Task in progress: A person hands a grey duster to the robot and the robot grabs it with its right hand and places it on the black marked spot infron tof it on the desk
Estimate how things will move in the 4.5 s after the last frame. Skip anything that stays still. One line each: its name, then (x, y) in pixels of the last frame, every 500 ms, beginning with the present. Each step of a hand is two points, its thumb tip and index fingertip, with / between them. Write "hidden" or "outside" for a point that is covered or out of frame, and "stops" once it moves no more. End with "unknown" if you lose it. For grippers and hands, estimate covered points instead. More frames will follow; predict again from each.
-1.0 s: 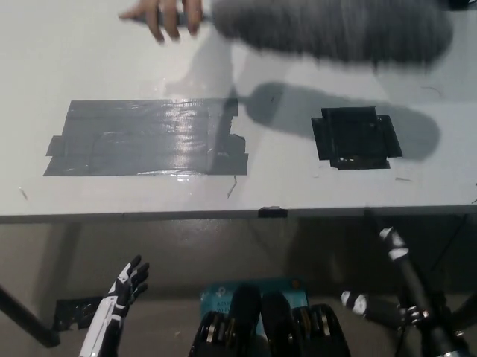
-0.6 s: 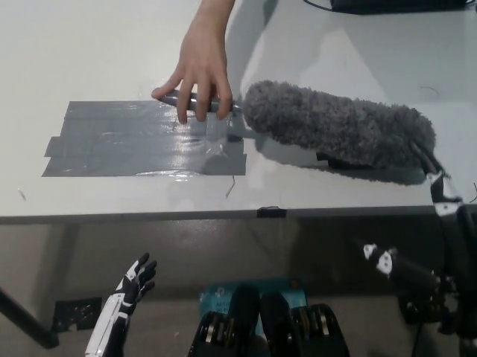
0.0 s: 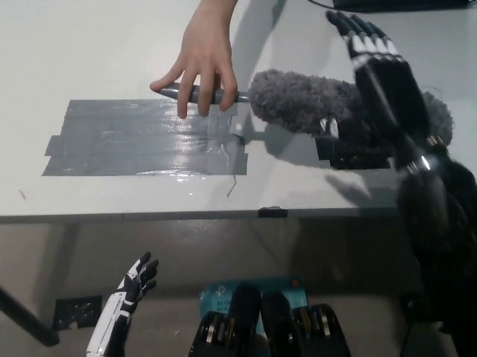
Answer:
grey fluffy duster: (325, 105) (319, 93) (319, 103) (333, 103) (363, 81) (393, 78) (378, 133) (374, 149) (372, 152) (367, 151)
human hand: (151, 87)/(182, 117) (141, 68)/(174, 99) (148, 64)/(180, 97) outside outside outside outside outside outside outside
left robot hand: (142, 270)/(149, 253) (145, 260)/(151, 242) (145, 256)/(152, 238) (146, 255)/(153, 237) (147, 253)/(153, 235) (148, 251)/(154, 233) (149, 247)/(155, 229) (150, 243)/(156, 225) stops
right robot hand: (316, 126)/(329, 13) (307, 140)/(302, 55) (318, 140)/(317, 86) (329, 136)/(327, 67) (367, 117)/(358, 36) (393, 114)/(390, 36) (363, 137)/(366, 63) (374, 87)/(384, 23) (391, 86)/(433, 29) (342, 253)/(376, 144)

